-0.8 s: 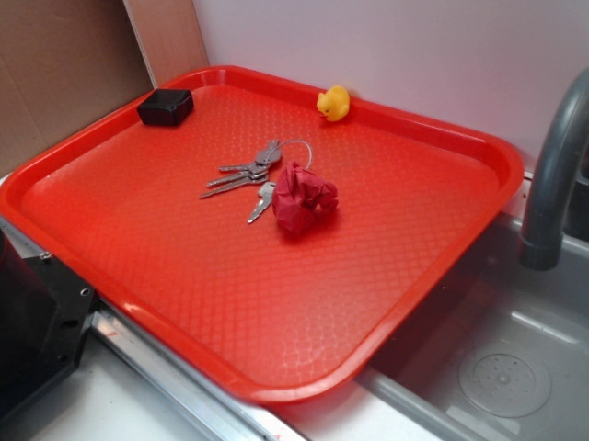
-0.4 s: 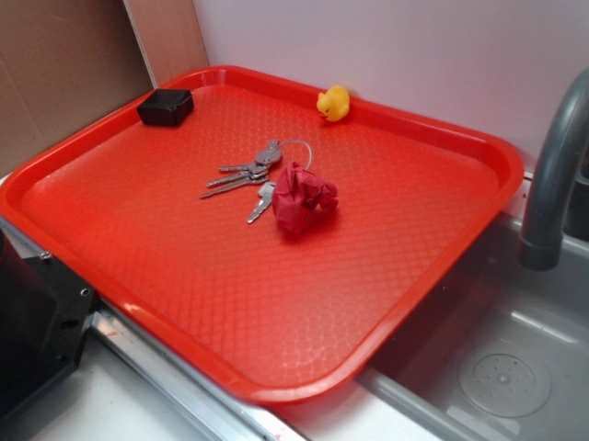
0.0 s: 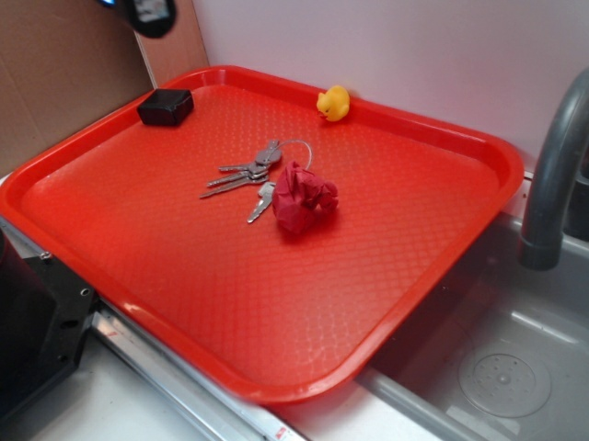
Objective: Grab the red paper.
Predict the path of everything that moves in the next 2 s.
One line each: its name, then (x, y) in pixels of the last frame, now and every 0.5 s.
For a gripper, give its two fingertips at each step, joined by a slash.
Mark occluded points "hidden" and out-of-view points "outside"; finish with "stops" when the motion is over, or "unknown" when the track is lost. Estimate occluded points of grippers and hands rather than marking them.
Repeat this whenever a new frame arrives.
crumpled red paper: (302, 198) (306, 197) (310, 197) (301, 176) (232, 96)
robot's right gripper: (124, 12)/(158, 33) (254, 81)/(262, 123) (296, 181)/(286, 227) (346, 200)/(339, 237) (248, 115)/(252, 145)

